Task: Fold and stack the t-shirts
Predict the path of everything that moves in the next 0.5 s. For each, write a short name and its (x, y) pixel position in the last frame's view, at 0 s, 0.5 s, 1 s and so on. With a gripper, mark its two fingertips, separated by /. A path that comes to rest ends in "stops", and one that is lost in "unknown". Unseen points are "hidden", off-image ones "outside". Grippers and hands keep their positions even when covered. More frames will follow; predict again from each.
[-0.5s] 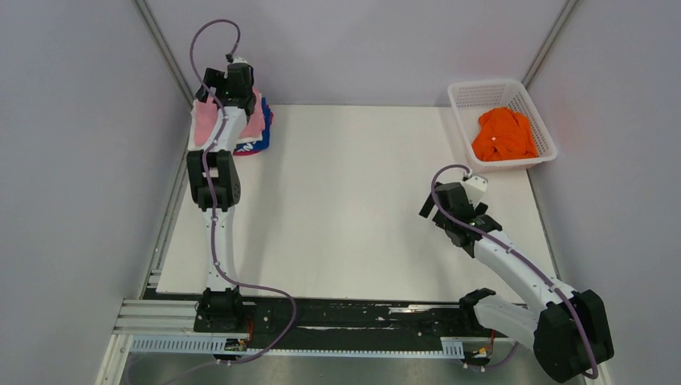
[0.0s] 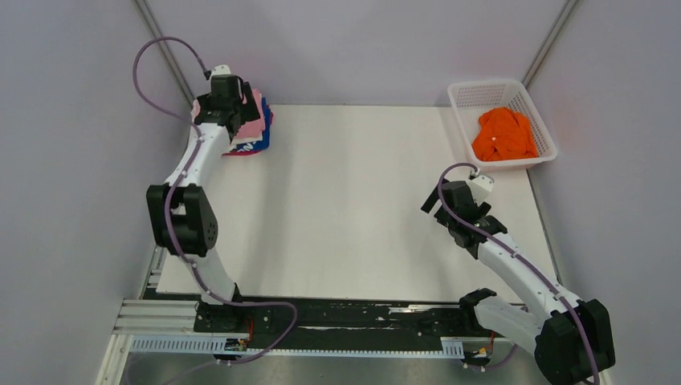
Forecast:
robot's left gripper: (224, 121)/(252, 112) (278, 198)/(305, 197)

